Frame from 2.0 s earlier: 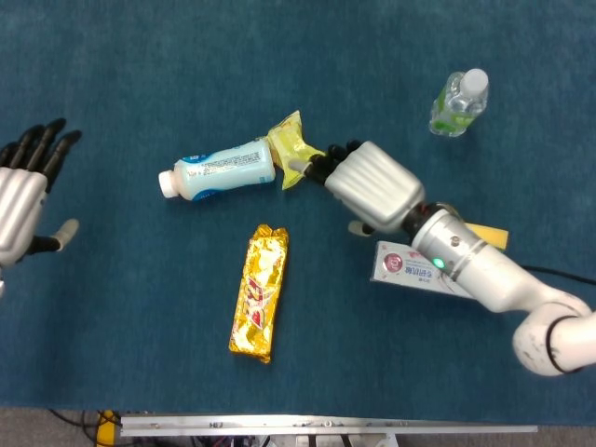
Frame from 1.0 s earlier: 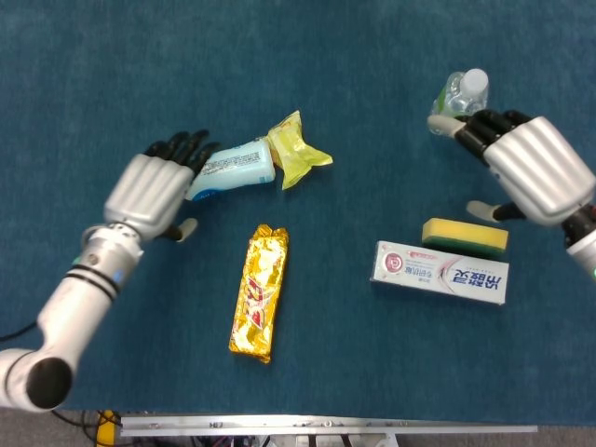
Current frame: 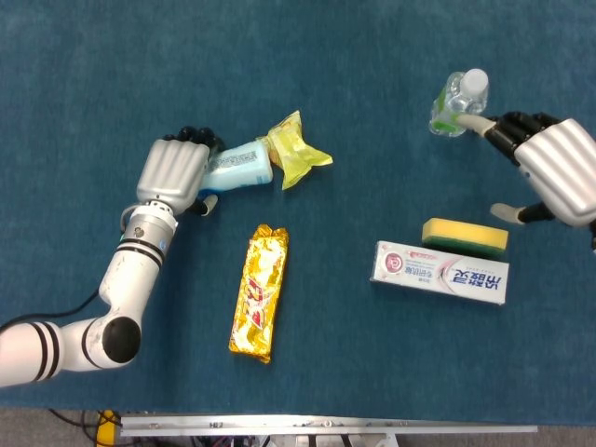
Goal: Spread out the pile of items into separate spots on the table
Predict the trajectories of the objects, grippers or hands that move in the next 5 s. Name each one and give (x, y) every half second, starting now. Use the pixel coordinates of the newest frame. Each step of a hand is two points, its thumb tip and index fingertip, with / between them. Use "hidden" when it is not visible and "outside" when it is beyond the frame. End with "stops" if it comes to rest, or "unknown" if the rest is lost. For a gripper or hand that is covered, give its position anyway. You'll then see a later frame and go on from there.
light blue drink bottle: (217, 170) (226, 177) (259, 192) (293, 204) (289, 201) (289, 198) (289, 198) (289, 198) (289, 198) (288, 199) (292, 196)
yellow-green snack packet: (294, 151) (294, 151) (294, 148) (295, 146) (298, 139) (301, 135) stops
left robot hand: (215, 197)/(223, 146) (224, 203)/(229, 151) (254, 218)/(266, 162) (289, 228)/(300, 172) (280, 223)/(295, 166) (236, 209)/(256, 134) (154, 195)/(164, 112) (111, 210)/(115, 122) (80, 223)/(78, 133) (82, 232)/(82, 142) (82, 236)/(82, 147)
right robot hand: (494, 209)/(458, 119) (495, 207)/(462, 117) (490, 206)/(458, 115) (497, 204)/(468, 112) (494, 207)/(463, 117) (469, 214)/(430, 128) (421, 227)/(366, 153) (364, 237)/(304, 171) (328, 227)/(269, 168) (321, 225)/(271, 170) (320, 218)/(280, 170)

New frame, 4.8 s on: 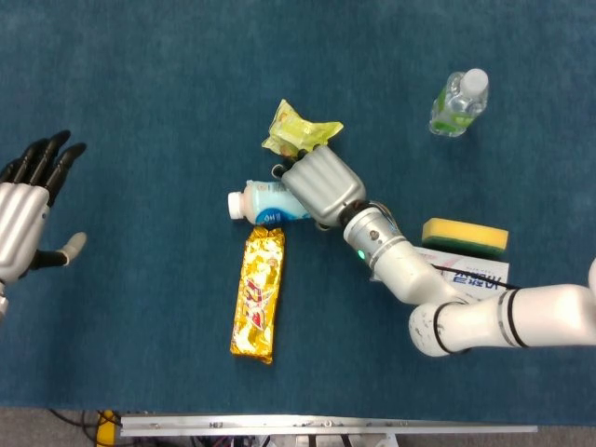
light blue drink bottle: (288, 200) (299, 189) (351, 174) (405, 162) (454, 160) (446, 153) (417, 146) (426, 166) (436, 160) stops
left robot hand: (83, 236)/(84, 146) (80, 237)/(80, 147) (84, 238)/(85, 149) (89, 238)/(92, 150) (102, 239)/(108, 152) (107, 237)/(115, 151) (110, 238)/(117, 152) (105, 240)/(113, 154) (108, 240)/(116, 155) (114, 241)/(126, 155) (146, 237)/(168, 154)
right robot hand: (319, 223)/(276, 174) (323, 211)/(288, 163) (363, 198)/(335, 150) (409, 187)/(389, 139) (459, 186)/(442, 139) (445, 177)/(428, 131) (411, 168)/(388, 122) (417, 186)/(369, 115) (416, 200)/(368, 123) (419, 203)/(370, 120) (430, 196)/(383, 104)

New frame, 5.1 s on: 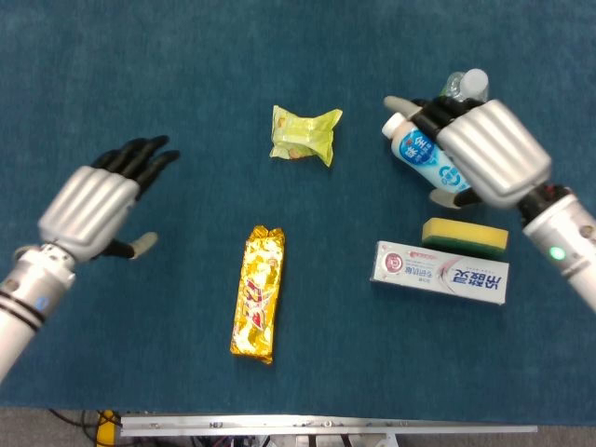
yellow-green snack packet: (304, 134) (304, 134) (304, 134) (304, 134) (303, 136) (300, 148) (277, 161) (210, 190) (170, 221) (165, 252) (170, 276)
left robot hand: (154, 237)/(178, 154) (221, 218)/(255, 143) (258, 197)/(292, 125) (284, 178)/(317, 111) (287, 169)/(314, 111) (294, 168)/(308, 127) (271, 177)/(285, 138) (207, 206)/(219, 168) (166, 240)/(179, 195) (159, 271)/(178, 213) (155, 276)/(189, 199)
right robot hand: (432, 194)/(386, 101) (462, 207)/(422, 109) (463, 202)/(424, 104) (464, 193)/(429, 93) (462, 190)/(429, 90) (465, 189)/(434, 88) (468, 194)/(436, 92) (461, 207)/(426, 108) (459, 215)/(421, 119) (459, 221)/(421, 126) (467, 237)/(422, 148)

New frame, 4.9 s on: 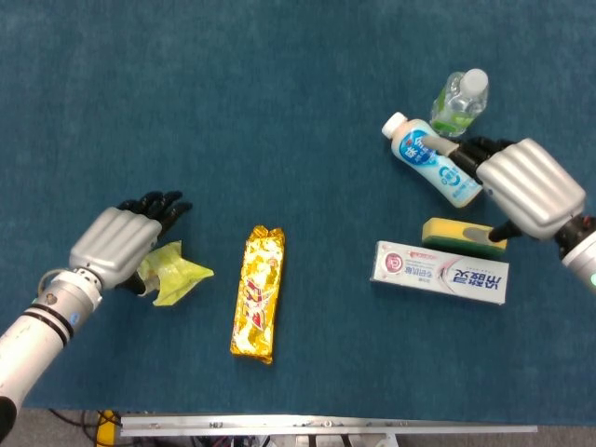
yellow-green snack packet: (170, 273) (171, 288) stops
yellow and green sponge: (465, 238) (465, 238) (465, 238) (465, 238) (465, 238) (463, 238) (446, 234) (403, 271) (423, 318) (438, 316) (426, 348)
left robot hand: (155, 282)/(191, 206) (154, 252)/(182, 174) (149, 251)/(173, 171) (145, 249)/(168, 169) (147, 251)/(169, 171) (149, 251)/(170, 172) (145, 248)/(165, 168) (137, 245)/(156, 165) (136, 248)/(155, 167) (137, 249)/(156, 169) (139, 244)/(158, 164)
right robot hand: (466, 232)/(424, 140) (470, 259)/(416, 179) (468, 271)/(413, 198) (453, 250)/(410, 198) (453, 250)/(424, 214) (449, 245)/(428, 216) (435, 239)/(414, 213) (396, 274)/(371, 251) (414, 322)/(387, 303) (435, 323)/(402, 302) (441, 299)/(389, 256)

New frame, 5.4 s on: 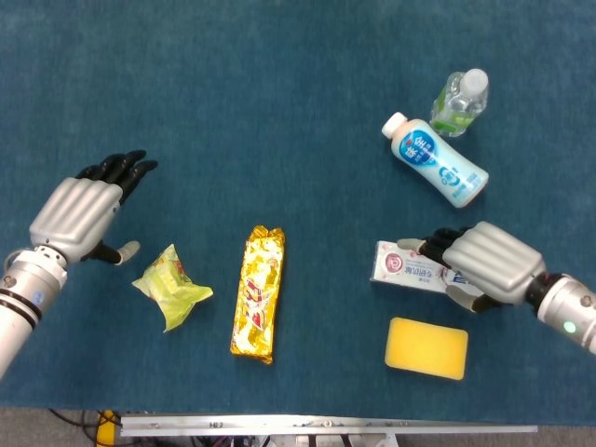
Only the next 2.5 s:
toothpaste box: (440, 273) (440, 273) (437, 288) (436, 299) stops
left robot hand: (137, 244)/(156, 164) (136, 246)/(156, 165) (134, 247)/(154, 166) (124, 239)/(140, 156) (89, 218)/(91, 131) (57, 208)/(48, 116)
right robot hand: (449, 290)/(399, 243) (447, 288)/(397, 237) (444, 307)/(393, 256) (454, 294)/(405, 238) (513, 235)/(481, 164) (577, 209)/(562, 128)

